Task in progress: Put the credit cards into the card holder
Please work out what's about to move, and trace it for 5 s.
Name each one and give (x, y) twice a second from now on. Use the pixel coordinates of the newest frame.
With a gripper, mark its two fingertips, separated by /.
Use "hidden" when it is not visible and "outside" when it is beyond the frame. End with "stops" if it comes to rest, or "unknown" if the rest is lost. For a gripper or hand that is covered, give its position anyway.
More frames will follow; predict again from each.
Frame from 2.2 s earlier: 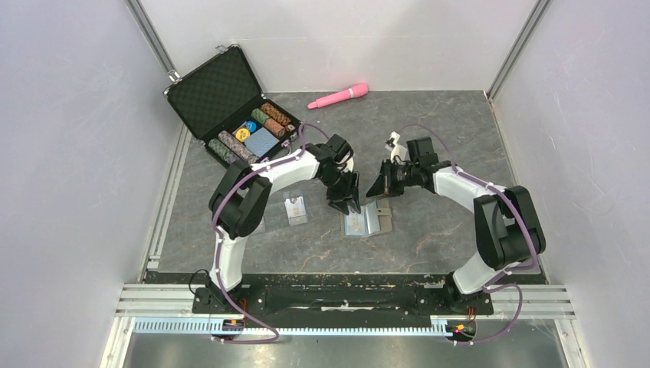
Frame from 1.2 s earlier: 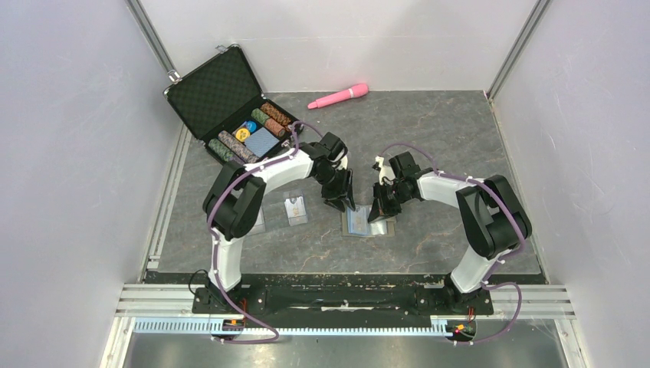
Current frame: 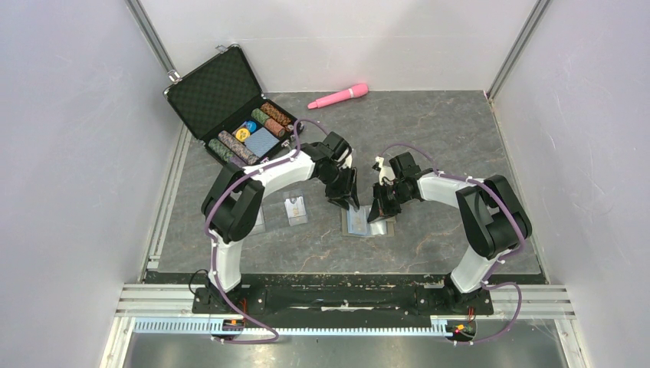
card holder with blue sleeves: (368, 222) (368, 222) (368, 222) (369, 222) (369, 222) (356, 217) stops
robot's left gripper: (349, 208)/(358, 207) (346, 208)/(356, 208) (353, 209)/(356, 209) (354, 207)/(360, 208) (359, 213)/(362, 213) (351, 208)/(352, 208) (359, 216)/(370, 216) (369, 224)/(380, 223) (371, 224)/(384, 224) (367, 218)/(380, 217) (365, 221)/(377, 219)
robot's right gripper: (369, 221)/(369, 221) (369, 221)/(369, 221) (368, 221)/(368, 221) (368, 221)/(368, 221) (368, 221)/(368, 221) (364, 209)/(364, 209) (370, 192)/(370, 192) (376, 191)/(376, 191) (379, 194)/(379, 194) (373, 207)/(377, 208) (372, 216)/(376, 217)

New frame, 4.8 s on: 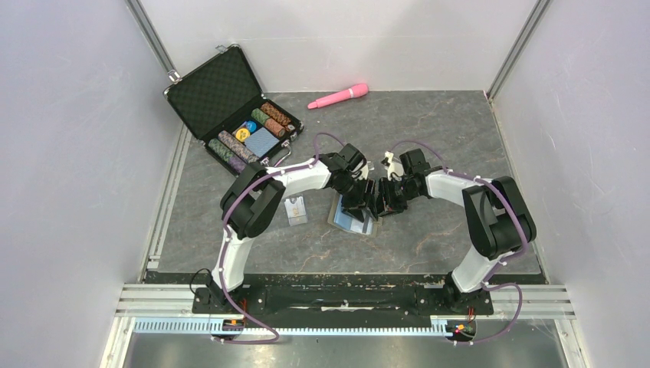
robot's left gripper: (364, 220)/(377, 219) (364, 224)/(377, 222) (368, 219)/(373, 218) (367, 215)/(375, 213) (350, 201)/(359, 198) (338, 211)/(344, 209) (331, 214)/(346, 211) (316, 193)/(330, 187) (282, 201)/(293, 197) (290, 210)/(290, 210) (290, 210)/(291, 209)
robot's right gripper: (372, 215)/(375, 216) (372, 221)/(376, 221) (372, 233)/(373, 233) (371, 237)/(376, 238) (379, 245)/(383, 246) (374, 220)/(382, 221) (370, 188)/(386, 186) (345, 188)/(361, 185) (309, 192)/(321, 191) (300, 204)/(308, 205) (305, 204)/(306, 204)

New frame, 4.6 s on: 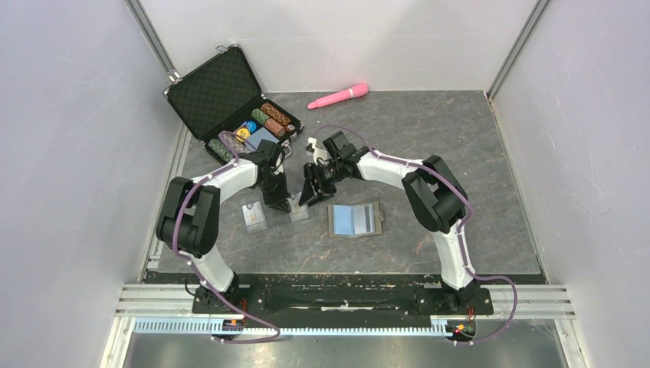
robot's left gripper: (290, 210)/(290, 210) (291, 209)/(291, 209) (291, 207)/(294, 207) (296, 202)/(300, 201) (302, 198)/(305, 197) (294, 199)/(304, 197) (284, 214)/(294, 212) (285, 220)/(295, 217) (292, 218)/(292, 218) (289, 215)/(289, 215) (286, 217)/(294, 214)

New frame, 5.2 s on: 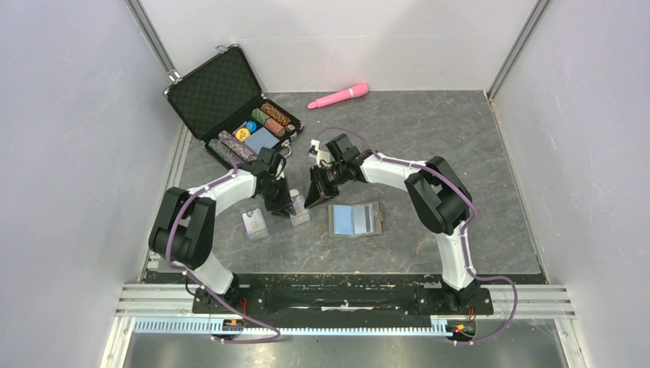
white credit card: (298, 205) (298, 205) (298, 206) (298, 206) (298, 207) (297, 207) (297, 207) (298, 205) (297, 200) (311, 183) (332, 176)
robot's left gripper: (291, 214)/(295, 213) (291, 213)/(297, 211) (291, 213)/(291, 213) (292, 211)/(292, 211) (296, 204)/(300, 204) (305, 197)/(305, 197) (303, 198)/(305, 197) (294, 209)/(298, 208) (296, 204)/(296, 204) (306, 188)/(306, 188) (329, 179)/(329, 179)
robot's right gripper: (306, 207)/(307, 207) (307, 206)/(308, 206) (307, 206)/(308, 206) (307, 206)/(308, 206) (307, 206)/(308, 206) (307, 206)/(308, 206) (307, 206)/(308, 206) (307, 206)/(308, 206) (305, 205)/(310, 205) (326, 180)/(336, 181) (338, 178)/(339, 178)

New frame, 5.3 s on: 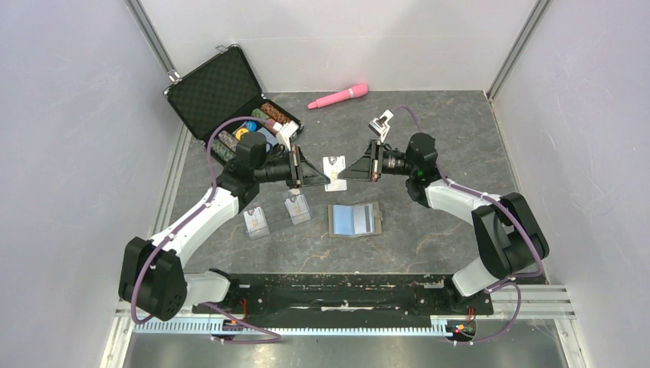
white credit card: (334, 174) (344, 190) (354, 206) (362, 219) (361, 218) (361, 218) (360, 218) (356, 218) (353, 218) (350, 219) (345, 223)
robot's left gripper: (328, 180)/(329, 180) (322, 202)/(325, 201) (327, 222)/(329, 222) (325, 229)/(325, 229) (323, 222)/(325, 222) (325, 219)/(328, 219) (327, 226)/(327, 226) stops
robot's right gripper: (339, 176)/(339, 176) (350, 194)/(350, 194) (364, 216)/(364, 216) (365, 221)/(365, 221) (363, 218)/(363, 218) (363, 219)/(363, 219) (362, 219)/(362, 219) (358, 218)/(358, 218) (353, 220)/(353, 220) (353, 221)/(353, 221) (346, 225)/(348, 225)

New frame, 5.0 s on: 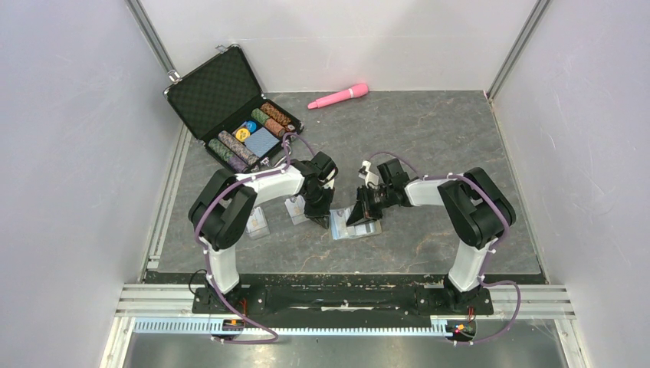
white credit card: (345, 223) (345, 223) (344, 223) (346, 223) (349, 222) (349, 222) (349, 222) (349, 221) (350, 221) (352, 220) (358, 219)
robot's left gripper: (328, 227)/(328, 227) (328, 227)/(328, 227) (329, 227)/(329, 227) (324, 223)/(331, 225) (328, 212)/(340, 213) (342, 212)/(349, 210) (340, 219)/(347, 217) (337, 218)/(345, 217) (338, 220)/(346, 220) (345, 217)/(346, 217) (348, 213)/(348, 213)
robot's right gripper: (347, 224)/(348, 225) (342, 223)/(351, 225) (345, 226)/(348, 226) (341, 224)/(350, 225) (341, 220)/(358, 219) (356, 214)/(358, 213) (357, 225)/(357, 225) (357, 225)/(357, 225) (357, 225)/(357, 225) (357, 225)/(357, 225) (357, 205)/(358, 205)

